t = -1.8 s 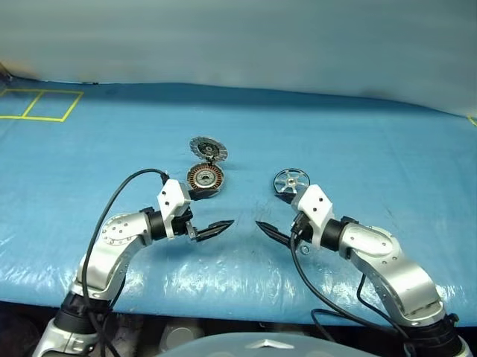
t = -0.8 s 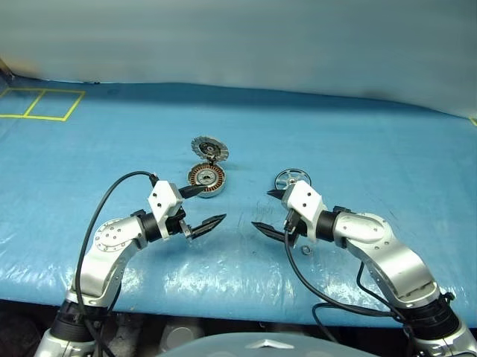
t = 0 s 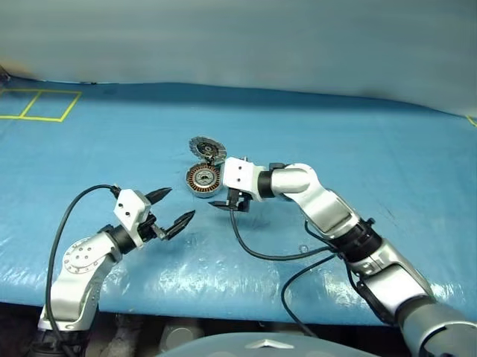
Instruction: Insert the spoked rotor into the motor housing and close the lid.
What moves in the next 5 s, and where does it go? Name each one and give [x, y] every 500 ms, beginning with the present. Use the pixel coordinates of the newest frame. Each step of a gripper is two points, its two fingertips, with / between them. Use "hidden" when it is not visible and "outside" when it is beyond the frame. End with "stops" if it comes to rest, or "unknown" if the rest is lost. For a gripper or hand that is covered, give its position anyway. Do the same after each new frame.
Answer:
motor housing with copper coils: [205, 180] [205, 180] [205, 180] [212, 192] [220, 207] [231, 222] stops
round metal motor lid: [208, 149] [208, 149] [208, 149] [214, 160] [221, 174] [233, 185] [233, 188] [233, 192] stops
left gripper: [172, 188]/[196, 210] [165, 195]/[191, 215] [165, 197]/[191, 217] [170, 197]/[196, 217] [176, 197]/[201, 218] [183, 194]/[208, 216] [194, 197]/[217, 222] [205, 200]/[225, 228] [213, 200]/[231, 230] stops
right gripper: [220, 172]/[208, 203] [208, 177]/[198, 211] [209, 172]/[201, 206] [219, 182]/[210, 215] [231, 196]/[220, 227] [244, 208]/[234, 239] [267, 217]/[253, 246] [289, 227]/[272, 253] [308, 233]/[290, 255] [310, 241]/[299, 253] [303, 240]/[299, 247]

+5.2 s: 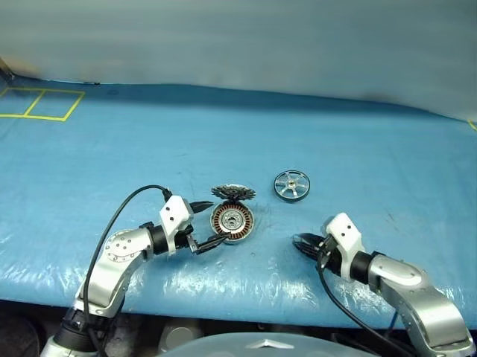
small metal bearing ring: [297, 239] [247, 219] [233, 219] stops
right gripper: [296, 235]/[292, 242] [247, 213]/[243, 225] [234, 213]/[230, 222] [233, 212]/[227, 226] [232, 211]/[224, 230] [231, 210]/[222, 226] [228, 211]/[223, 221] [225, 213]/[224, 216] [245, 213]/[244, 217] [285, 167]/[277, 185] [294, 171]/[285, 191]

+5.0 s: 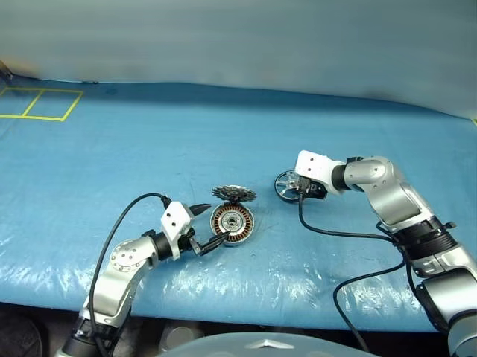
spoked metal rotor: [291, 185] [296, 188] [291, 191] [262, 206] [236, 218] [239, 217] [239, 217] [236, 219] [230, 224] [225, 230] [225, 229]
left gripper: [212, 205]/[231, 231] [214, 203]/[233, 230] [215, 202]/[235, 230] [211, 202]/[230, 230] [208, 202]/[226, 229] [206, 205]/[224, 233] [209, 204]/[226, 233] [209, 204]/[226, 233] [201, 207]/[219, 236] [198, 209]/[216, 237] [198, 211]/[216, 238]
right gripper: [294, 171]/[285, 191] [294, 176]/[288, 196] [291, 178]/[284, 199] [266, 196]/[261, 214] [242, 210]/[238, 228] [246, 206]/[242, 226] [245, 201]/[239, 230] [245, 198]/[237, 233] [242, 198]/[234, 233] [239, 199]/[230, 235] [233, 206]/[227, 244]

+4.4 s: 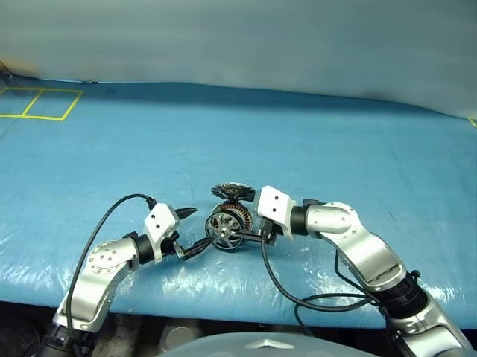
right gripper: [240, 198]/[231, 233] [234, 205]/[227, 242] [228, 212]/[224, 252] [227, 215]/[224, 255] [235, 204]/[231, 241] [231, 205]/[230, 225] [229, 205]/[229, 213] [229, 204]/[229, 211] [231, 208]/[229, 214] [232, 234]/[227, 244] [229, 223]/[227, 235]

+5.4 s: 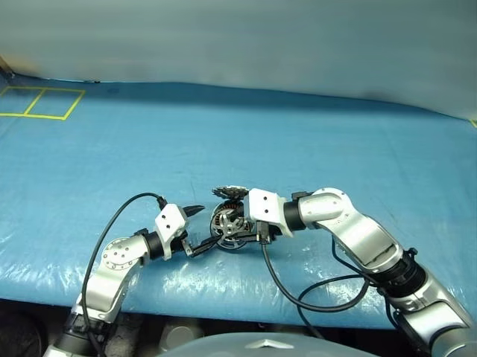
spoked metal rotor: [230, 229] [231, 228] [234, 226] [238, 226] [239, 227] [238, 227] [234, 220] [233, 217] [233, 219] [230, 218] [226, 218]
right gripper: [232, 213]/[226, 238] [231, 213]/[227, 239] [234, 213]/[230, 237] [237, 212]/[233, 237] [238, 213]/[234, 238] [241, 213]/[234, 237] [239, 205]/[232, 228] [237, 202]/[231, 224] [236, 205]/[230, 225] [230, 207]/[226, 219] [223, 209]/[222, 213]

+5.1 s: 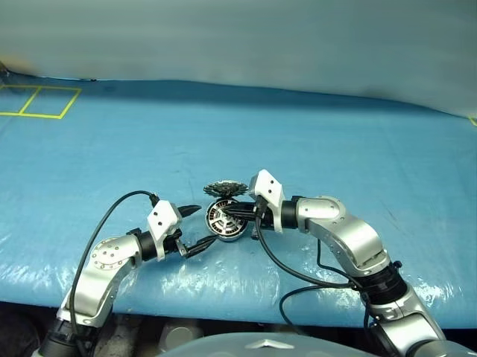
round metal motor lid: [226, 189] [225, 191] [225, 190] [226, 190] [228, 190] [228, 209] [229, 217] [227, 217] stops
left gripper: [202, 207]/[219, 235] [202, 204]/[220, 233] [197, 199]/[216, 225] [214, 187]/[225, 203] [232, 175]/[235, 181] [245, 205]/[244, 208] [247, 222]/[246, 226] [221, 224]/[220, 227] [203, 233]/[203, 236] [199, 230]/[199, 233] [202, 227]/[203, 229]
right gripper: [221, 208]/[221, 211] [223, 209]/[222, 213] [223, 208]/[221, 212] [245, 218]/[243, 221] [266, 227]/[265, 229] [287, 227]/[285, 229] [284, 218]/[282, 220] [254, 202]/[243, 219] [235, 201]/[223, 230] [228, 202]/[220, 229] [226, 202]/[217, 228]

